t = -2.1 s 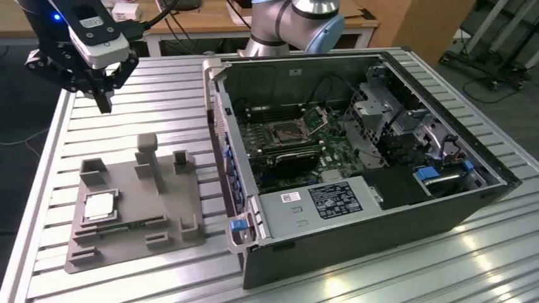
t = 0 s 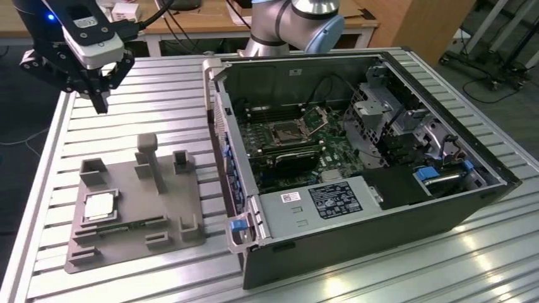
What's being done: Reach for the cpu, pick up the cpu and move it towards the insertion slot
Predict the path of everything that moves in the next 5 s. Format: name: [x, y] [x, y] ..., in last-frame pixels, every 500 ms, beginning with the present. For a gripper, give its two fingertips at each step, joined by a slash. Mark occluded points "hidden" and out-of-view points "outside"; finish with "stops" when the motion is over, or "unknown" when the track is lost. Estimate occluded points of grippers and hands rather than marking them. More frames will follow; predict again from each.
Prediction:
gripper: [105, 107]/[104, 107] [104, 107]/[104, 107] [103, 107]/[102, 107] [99, 107]/[98, 107] [92, 108]/[92, 108] [87, 108]/[87, 108] stops

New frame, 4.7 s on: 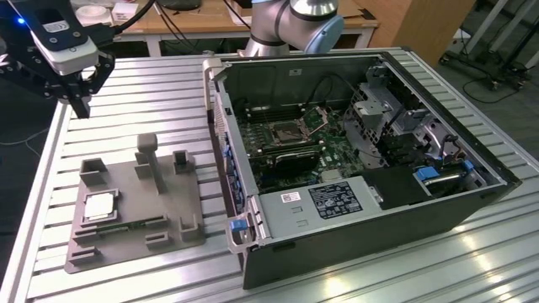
gripper: [86, 111]/[86, 111] [85, 113]/[85, 113] [79, 114]/[79, 114] [77, 114]/[77, 114] [77, 114]/[77, 114] [77, 114]/[76, 114] [76, 116]/[76, 116] [72, 118]/[71, 118] [64, 119]/[64, 119] stops

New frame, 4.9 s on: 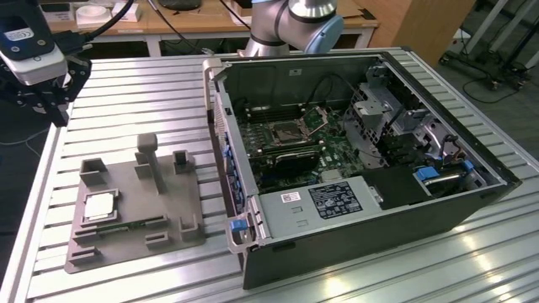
gripper: [64, 119]/[64, 119] [64, 120]/[63, 120] [70, 124]/[57, 125] [75, 133]/[49, 136] [77, 135]/[48, 139] [84, 134]/[40, 139] [89, 132]/[33, 138] [90, 134]/[34, 140] [92, 139]/[37, 145] [93, 142]/[40, 149] [93, 142]/[40, 149]

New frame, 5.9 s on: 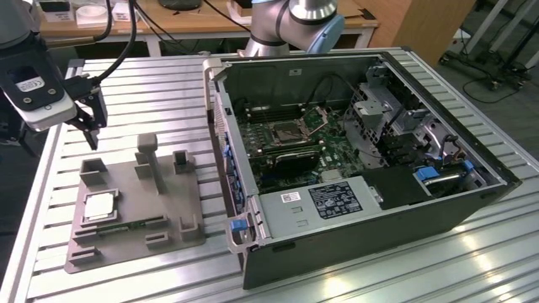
gripper: [94, 143]/[40, 150] [94, 144]/[41, 151] [95, 147]/[42, 153] [96, 150]/[43, 157] [96, 154]/[43, 161] [96, 158]/[43, 166] [96, 159]/[43, 166] [97, 159]/[44, 167] [97, 160]/[45, 168] stops

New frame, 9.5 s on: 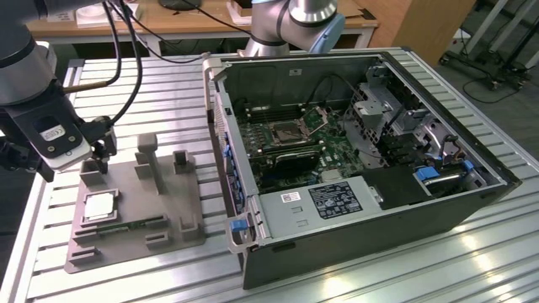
gripper: [103, 167]/[54, 175] [102, 168]/[52, 175] [100, 168]/[51, 174] [101, 169]/[52, 176] [102, 171]/[54, 178] [103, 174]/[56, 181] [103, 176]/[56, 183] [103, 176]/[56, 183] [103, 176]/[56, 183] [103, 177]/[56, 183] [107, 180]/[61, 186]

